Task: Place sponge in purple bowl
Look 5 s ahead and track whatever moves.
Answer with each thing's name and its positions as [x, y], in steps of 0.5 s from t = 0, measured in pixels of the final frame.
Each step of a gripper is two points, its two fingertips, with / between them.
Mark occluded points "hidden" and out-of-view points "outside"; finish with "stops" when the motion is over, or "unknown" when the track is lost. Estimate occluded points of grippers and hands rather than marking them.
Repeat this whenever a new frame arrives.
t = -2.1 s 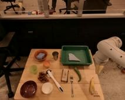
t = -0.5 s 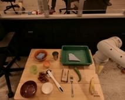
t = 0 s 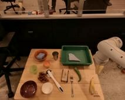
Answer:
robot's right gripper: [97, 72]/[93, 58] [91, 73]/[84, 59] [86, 72]/[75, 61] [84, 72]/[73, 61] [83, 71]/[72, 60] [76, 64]/[65, 55] [73, 62]/[62, 53] [69, 60]/[58, 51] [66, 59]/[56, 50] [64, 59]/[56, 49] [64, 59]/[56, 49]

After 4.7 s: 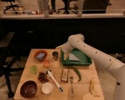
robot's right gripper: [64, 59]/[56, 49] [64, 59]/[56, 49] [60, 58]/[51, 48] [56, 56]/[48, 47] [52, 56]/[44, 47] [48, 56]/[40, 48] [46, 56]/[37, 49] [44, 56]/[35, 49] [44, 57]/[35, 49] [42, 57]/[34, 49] [43, 58]/[34, 50]

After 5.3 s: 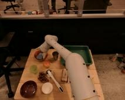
blue sponge: [40, 56] [38, 55] [37, 55] [37, 53] [35, 54] [35, 57] [34, 61] [34, 64] [33, 65] [28, 68] [24, 73]
robot's right gripper: [43, 58]/[35, 51] [41, 56]/[38, 53] [40, 54]/[40, 54] [40, 52]/[39, 52] [39, 53]/[38, 52] [38, 55]/[37, 55] [38, 60]/[37, 60] [38, 63]/[37, 63] [38, 63]/[37, 63] [32, 66]/[31, 66] [28, 71]/[27, 71]

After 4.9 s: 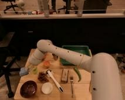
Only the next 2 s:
blue sponge: [24, 72] [24, 77] [23, 82] [22, 85] [22, 87]
robot's right gripper: [28, 70]/[27, 69] [28, 77]/[27, 76] [28, 81]/[27, 81] [25, 84]/[24, 83] [25, 86]/[24, 85]

